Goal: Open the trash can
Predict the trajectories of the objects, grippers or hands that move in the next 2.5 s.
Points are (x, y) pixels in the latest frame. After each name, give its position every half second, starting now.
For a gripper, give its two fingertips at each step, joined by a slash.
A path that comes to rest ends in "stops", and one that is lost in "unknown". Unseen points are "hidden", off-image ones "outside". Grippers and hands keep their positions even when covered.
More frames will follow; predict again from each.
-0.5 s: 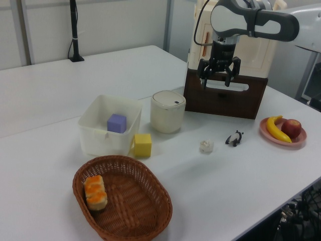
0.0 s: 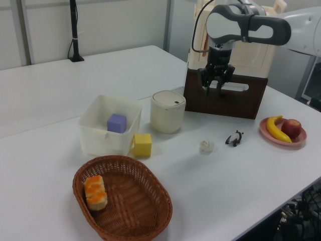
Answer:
cream trash can lid: (168, 98) (168, 98) (168, 98) (168, 98) (167, 95) (163, 83)
black robot gripper: (207, 95)/(219, 94) (202, 94)/(205, 93) (183, 96)/(185, 96) (171, 101)/(173, 101) (177, 98)/(179, 98) (198, 91)/(200, 91)

